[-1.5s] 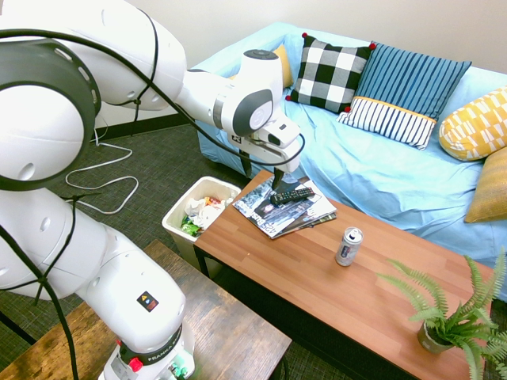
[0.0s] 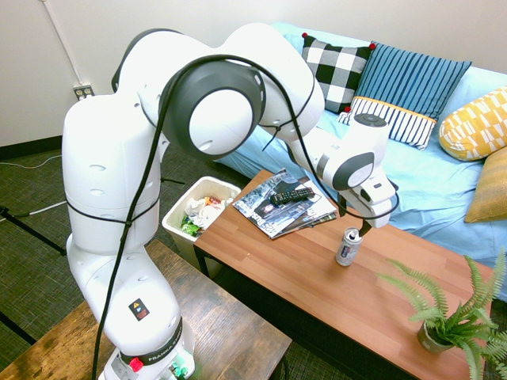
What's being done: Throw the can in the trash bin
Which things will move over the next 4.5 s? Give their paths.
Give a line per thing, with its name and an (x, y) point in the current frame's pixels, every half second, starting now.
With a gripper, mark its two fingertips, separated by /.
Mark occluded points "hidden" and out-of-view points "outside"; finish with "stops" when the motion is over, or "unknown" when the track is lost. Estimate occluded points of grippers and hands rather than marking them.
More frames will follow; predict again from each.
silver drink can: (349, 247) (349, 247) (349, 247) (349, 247) (350, 247) (321, 220) (258, 162) (208, 144) (192, 157) (191, 169)
gripper: (361, 234)/(344, 215) (360, 245)/(345, 226) (360, 252)/(346, 233) (358, 255)/(344, 236) (354, 256)/(343, 240) (348, 221)/(339, 212) (263, 145)/(254, 141) (206, 143)/(197, 141) (196, 154)/(187, 153) (194, 170)/(185, 170)

